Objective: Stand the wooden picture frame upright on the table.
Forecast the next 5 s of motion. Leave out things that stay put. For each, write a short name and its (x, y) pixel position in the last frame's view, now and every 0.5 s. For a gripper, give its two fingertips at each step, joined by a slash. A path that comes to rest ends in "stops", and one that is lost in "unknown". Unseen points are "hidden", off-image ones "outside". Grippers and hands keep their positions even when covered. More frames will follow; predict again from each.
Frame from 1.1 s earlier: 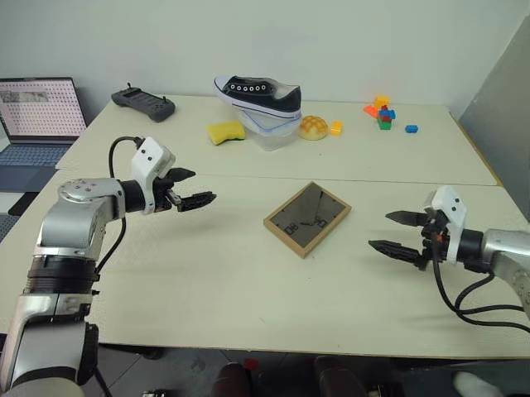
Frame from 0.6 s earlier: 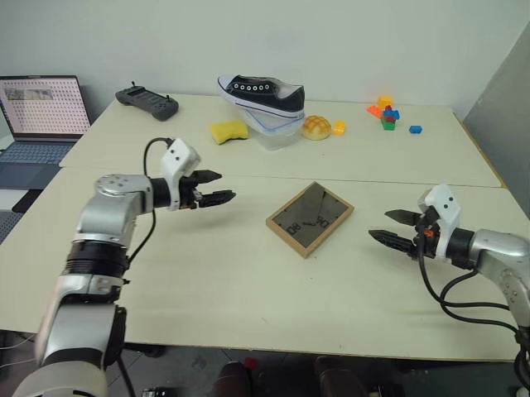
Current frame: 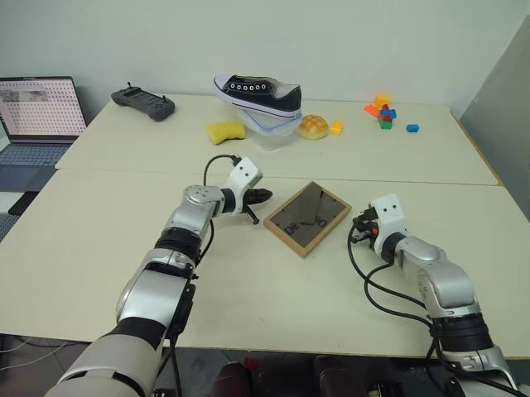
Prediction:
wooden picture frame: (308, 218) (295, 217) (301, 236) (303, 243) (293, 244) (273, 253) (269, 254) (267, 254) (259, 251) (267, 234) (280, 204)
left gripper: (272, 193)/(272, 195) (270, 214)/(269, 217) (264, 240)/(263, 243) (261, 245)/(260, 247) (266, 238)/(265, 241) (243, 251)/(242, 253) (238, 262)/(235, 264) (255, 269)/(248, 274) (267, 269)/(261, 277) (268, 259)/(264, 264) (281, 233)/(277, 238)
right gripper: (354, 220)/(353, 223) (323, 224)/(322, 227) (318, 242)/(317, 245) (334, 243)/(333, 245) (324, 235)/(324, 237) (306, 243)/(306, 245) (313, 252)/(313, 253) (296, 252)/(296, 254) (289, 252)/(289, 255) (305, 208)/(303, 213) (290, 171)/(286, 178)

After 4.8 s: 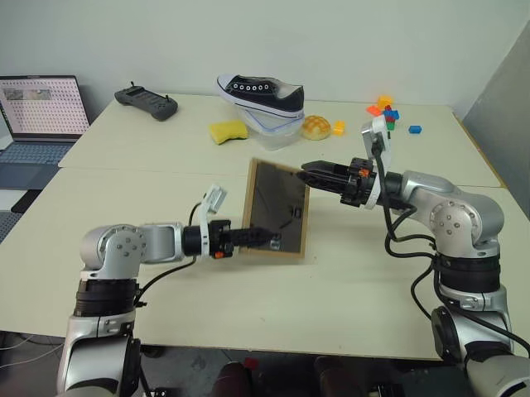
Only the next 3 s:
wooden picture frame: (277, 208) (286, 199) (288, 203) (284, 204) (291, 211) (301, 213) (311, 198)
left gripper: (279, 237)/(275, 241) (284, 228)/(280, 234) (286, 234)/(281, 239) (278, 230)/(274, 236) (285, 238)/(280, 243) (285, 236)/(277, 244) (257, 203)/(251, 213)
right gripper: (301, 166)/(296, 175) (274, 178)/(270, 183) (314, 185)/(303, 206) (344, 168)/(334, 202) (326, 174)/(323, 194) (313, 181)/(314, 188) (325, 172)/(323, 180)

